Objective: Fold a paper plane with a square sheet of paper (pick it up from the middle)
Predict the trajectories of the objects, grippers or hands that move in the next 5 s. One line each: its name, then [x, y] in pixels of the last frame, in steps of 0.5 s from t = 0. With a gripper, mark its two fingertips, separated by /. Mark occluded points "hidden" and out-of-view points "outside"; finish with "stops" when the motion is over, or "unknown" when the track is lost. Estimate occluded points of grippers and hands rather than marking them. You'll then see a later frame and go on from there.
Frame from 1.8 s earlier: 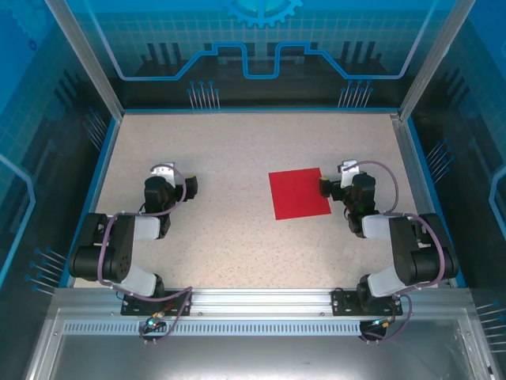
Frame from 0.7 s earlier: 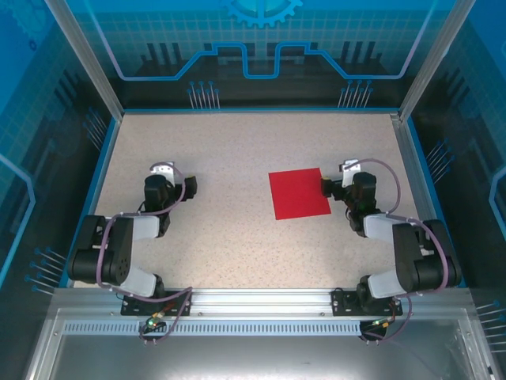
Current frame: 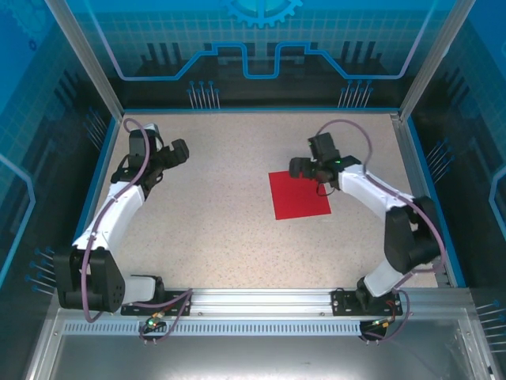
red sheet of paper: [299, 193] [299, 193] [298, 197] [298, 213] [298, 213] [298, 213] [298, 213] [300, 214] [296, 212] [274, 204] [262, 201]
robot's left gripper: [154, 156]/[180, 147] [159, 163]/[185, 153] [150, 173]/[176, 160] [150, 185]/[175, 171] [150, 185]/[176, 172] [152, 187]/[177, 173] [153, 187]/[178, 174] [153, 187]/[179, 174] [157, 187]/[182, 174] [187, 187]/[207, 175] [225, 194]/[242, 185]
robot's right gripper: [296, 168]/[323, 171] [287, 189]/[312, 195] [282, 209]/[308, 212] [277, 220]/[305, 221] [284, 204]/[310, 211] [286, 210]/[312, 218] [287, 211]/[311, 219] [291, 212]/[311, 219] [294, 213]/[304, 216] [260, 194]/[263, 196] [263, 206]/[268, 208]

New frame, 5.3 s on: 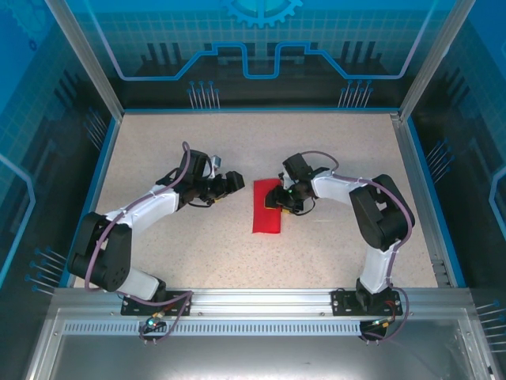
robot's left gripper: [226, 194]/[243, 185] [228, 195]/[245, 186] [230, 197]/[247, 188] [231, 198]/[246, 190] [236, 195]/[250, 189] [241, 201]/[252, 195] [259, 201]/[264, 199] [265, 205]/[266, 204] stops

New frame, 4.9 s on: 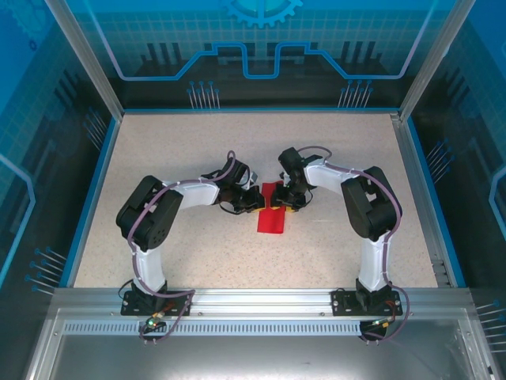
robot's right gripper: [275, 211]/[285, 213] [275, 211]/[285, 213] [275, 211]/[285, 213] [281, 209]/[294, 212] [272, 206]/[275, 207] [271, 210]/[274, 211] [278, 212]/[280, 213] [291, 211]/[294, 212] [272, 202]/[273, 203] [283, 198]/[284, 198] [278, 194]/[278, 194]

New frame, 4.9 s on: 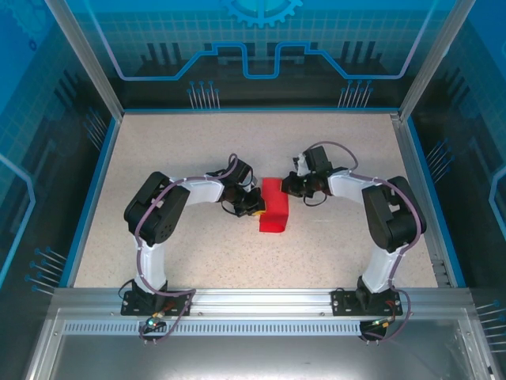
robot's right gripper: [282, 190]/[282, 190] [278, 204]/[279, 204] [282, 192]/[283, 192] [277, 194]/[278, 194] [290, 183]/[291, 183] [282, 191]/[283, 191] [280, 221]/[281, 221] [284, 228]/[285, 229] [275, 210]/[276, 211] [278, 229]/[279, 229] [289, 226]/[290, 226]

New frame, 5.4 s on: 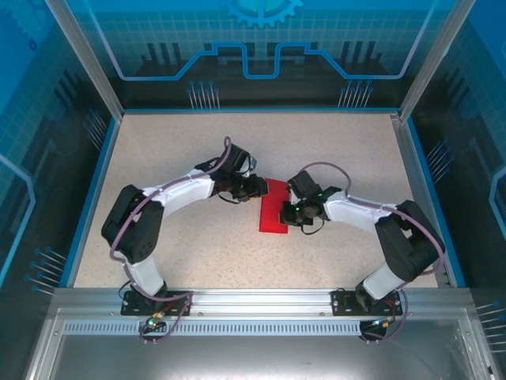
red sheet of paper: [274, 206] [268, 208] stops
robot's left gripper: [260, 195]/[266, 193] [226, 211]/[237, 205] [213, 216]/[232, 206] [240, 206]/[257, 198] [264, 211]/[268, 209] [266, 217]/[267, 217] [262, 222]/[263, 221] stops
robot's right gripper: [282, 220]/[283, 220] [263, 225]/[264, 225] [243, 213]/[244, 213] [274, 200]/[275, 201] [272, 209]/[273, 210] [272, 211]/[273, 211] [270, 213]/[271, 213] [273, 210]/[274, 211] [291, 195]/[291, 195] [279, 194]/[280, 195] [275, 210]/[275, 210]

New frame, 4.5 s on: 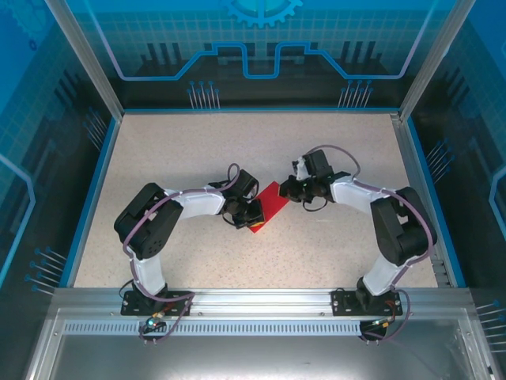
red sheet of paper: [265, 207] [264, 207] [264, 207] [264, 207] [264, 207] [264, 207] [264, 206] [265, 206] [265, 206] [254, 216] [251, 218]
robot's left gripper: [261, 223]/[261, 223] [261, 223]/[261, 222] [273, 214]/[274, 213] [271, 219]/[272, 219] [268, 220]/[268, 220] [259, 227]/[260, 227] [254, 232]/[255, 232] [231, 215]/[239, 211] [211, 210]/[229, 199] [208, 212]/[229, 199] [216, 222]/[236, 209]
robot's right gripper: [280, 194]/[280, 194] [275, 210]/[275, 210] [275, 210]/[276, 210] [275, 210]/[276, 210] [275, 210]/[275, 210] [275, 210]/[275, 210] [275, 210]/[275, 210] [273, 202]/[276, 202] [269, 194]/[280, 195] [250, 206]/[260, 203] [250, 200]/[259, 199]

